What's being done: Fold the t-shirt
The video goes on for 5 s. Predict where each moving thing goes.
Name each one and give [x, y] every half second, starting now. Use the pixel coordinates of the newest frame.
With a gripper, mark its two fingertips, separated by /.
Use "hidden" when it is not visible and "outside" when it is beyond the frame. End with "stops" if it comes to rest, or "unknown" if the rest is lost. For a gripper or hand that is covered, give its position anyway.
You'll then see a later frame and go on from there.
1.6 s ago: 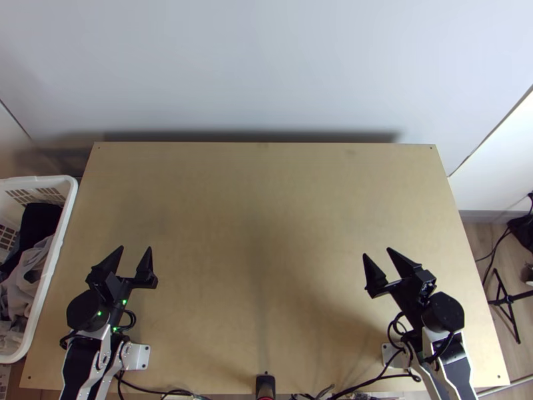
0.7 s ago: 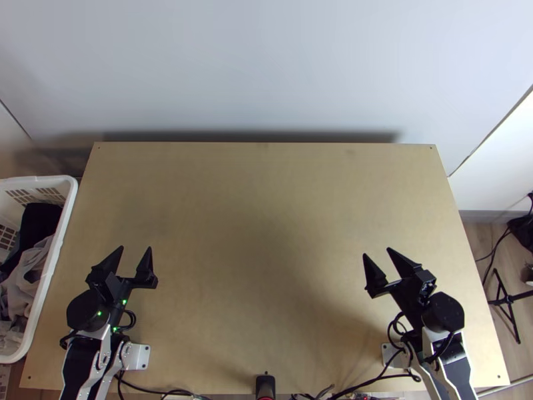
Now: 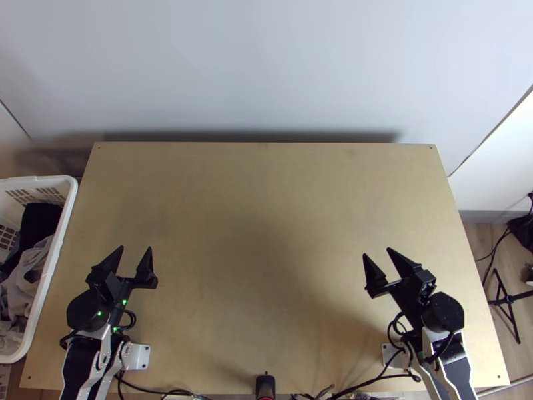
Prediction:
robot's left gripper: [126, 249]/[155, 250] [127, 249]/[155, 250] [126, 249]/[154, 250] [121, 248]/[151, 249] [121, 244]/[151, 248] [109, 219]/[142, 221] [94, 169]/[127, 168] [84, 114]/[116, 109] [97, 103]/[129, 98] [55, 146]/[86, 136] [9, 213]/[38, 198]
robot's right gripper: [362, 254]/[387, 248] [361, 255]/[387, 248] [356, 259]/[382, 249] [359, 256]/[387, 247] [368, 247]/[398, 238] [377, 203]/[412, 195] [387, 138]/[426, 135] [386, 85]/[426, 85] [365, 85]/[402, 83] [347, 101]/[383, 96] [332, 108]/[367, 101]

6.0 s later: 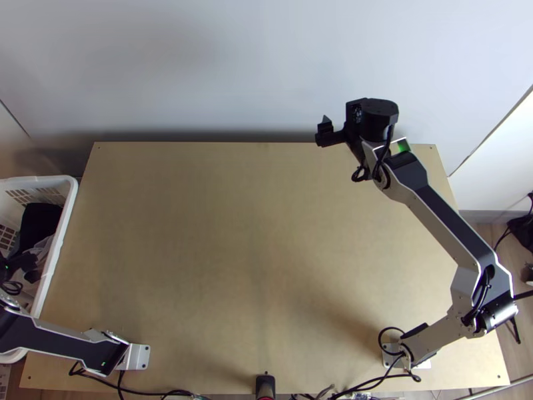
light grey t-shirt: [25, 277] [26, 276] [28, 276] [23, 275] [17, 263] [19, 238] [32, 205] [60, 169] [99, 159] [167, 175] [213, 185]
robot's left gripper: [1, 277]/[30, 264] [13, 281]/[42, 270] [27, 273]/[34, 270] [19, 263]/[19, 263] outside outside outside [9, 77]/[9, 77] [37, 50]/[37, 50] [131, 66]/[131, 66] [220, 82]/[220, 82]
robot's right gripper: [321, 115]/[356, 106] [320, 114]/[354, 104] [324, 108]/[360, 99] [326, 106]/[362, 97] [328, 107]/[364, 98] [331, 110]/[367, 102] [348, 110]/[386, 103] [367, 112]/[406, 109] [375, 113]/[414, 111] [388, 115]/[427, 115] [387, 132]/[425, 133]

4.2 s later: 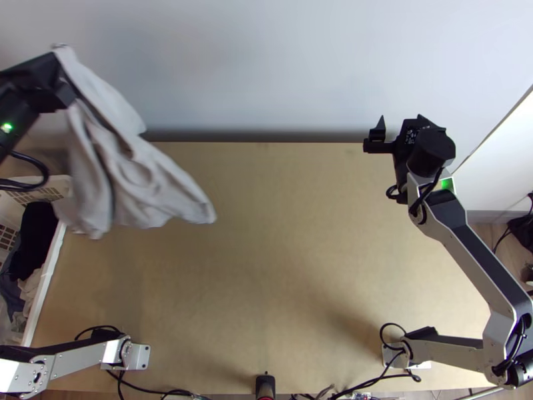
light grey t-shirt: [122, 160] [197, 185] [223, 185] [232, 183] [240, 181] [245, 179] [245, 177] [241, 175] [240, 174] [252, 173] [298, 162]
robot's left gripper: [69, 52]/[69, 52] [173, 77]/[173, 77] [248, 83]/[248, 83] [287, 86]/[287, 86] [287, 80]/[287, 80] [277, 72]/[277, 72] [273, 71]/[273, 71] [258, 62]/[258, 62] [252, 63]/[252, 63] [250, 70]/[250, 70] [242, 59]/[248, 60]
robot's right gripper: [380, 114]/[419, 113] [392, 118]/[432, 119] [382, 145]/[419, 146] [359, 187]/[391, 187] [315, 232]/[341, 227] [292, 237]/[317, 230] [295, 214]/[320, 208] [288, 213]/[306, 206] [298, 201]/[298, 201] [325, 164]/[325, 164] [352, 126]/[352, 126]

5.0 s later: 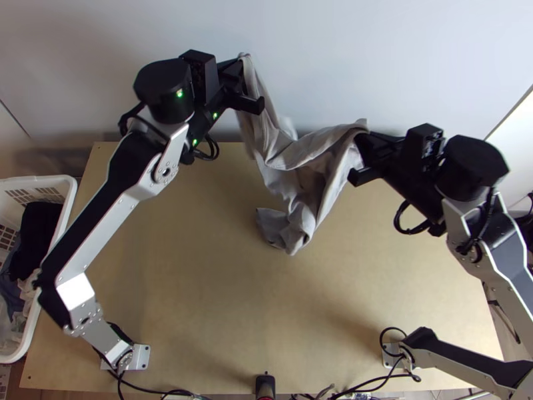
light grey t-shirt: [298, 162] [308, 165] [326, 169] [333, 168] [333, 164] [335, 161] [334, 158] [316, 158] [302, 159] [307, 163] [311, 166]
robot's left gripper: [242, 59]/[248, 60] [212, 76]/[248, 86] [225, 130]/[252, 150] [246, 155]/[270, 185] [280, 201]/[297, 237] [291, 203]/[302, 234] [289, 197]/[301, 220] [285, 181]/[285, 181] [225, 123]/[225, 123] [195, 124]/[222, 143] [213, 144]/[240, 171]
robot's right gripper: [352, 126]/[352, 126] [374, 91]/[374, 91] [389, 55]/[389, 55] [395, 41]/[395, 41] [395, 25]/[395, 25] [408, 14]/[408, 14] [410, 12]/[410, 12] [422, 14]/[422, 14] [419, 12]/[419, 12] [403, 19]/[403, 19] [386, 24]/[386, 24]

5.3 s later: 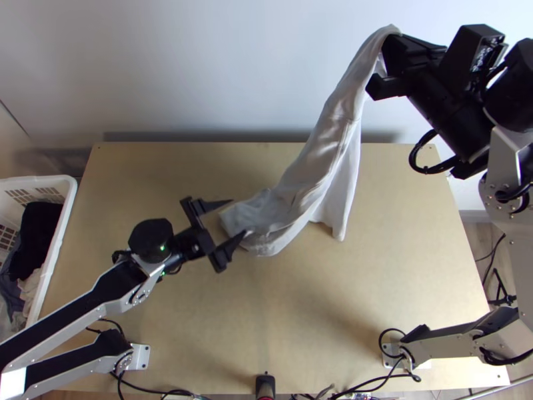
light grey t-shirt: [314, 168] [310, 171] [306, 165] [292, 156] [291, 152] [300, 153] [297, 153] [297, 153] [300, 153] [300, 153] [270, 151]
robot's left gripper: [234, 198]/[248, 231] [231, 208]/[246, 245] [243, 222]/[261, 267] [290, 226]/[309, 268] [305, 215]/[322, 248] [257, 208]/[279, 239] [248, 226]/[267, 254] [252, 235]/[267, 261] [267, 226]/[283, 252] [259, 226]/[259, 226] [201, 160]/[201, 160]
robot's right gripper: [378, 27]/[378, 27] [371, 31]/[371, 31] [359, 15]/[359, 15] outside outside outside outside outside outside outside outside

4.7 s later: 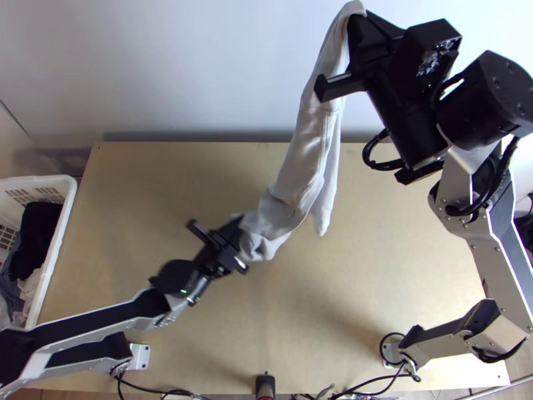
light grey t-shirt: [301, 155] [255, 155] [228, 181] [217, 194] [267, 209] [283, 209] [282, 202] [277, 194] [259, 196] [257, 196] [257, 192]
robot's left gripper: [246, 213]/[246, 213] [162, 136]/[162, 136] [130, 119]/[130, 119] [154, 103]/[154, 103] [238, 129]/[238, 129] [285, 155]/[285, 155] [272, 153]/[295, 172] [240, 171]/[264, 194] [198, 188]/[223, 210] [171, 178]/[203, 191] [147, 170]/[181, 172]
robot's right gripper: outside [363, 5]/[363, 5] [311, 147]/[311, 147] [306, 222]/[306, 222] [300, 257]/[300, 257] [275, 229]/[275, 229] [264, 156]/[264, 156] [327, 70]/[327, 70] [334, 61]/[334, 61] [319, 66]/[319, 66] [323, 72]/[323, 72]

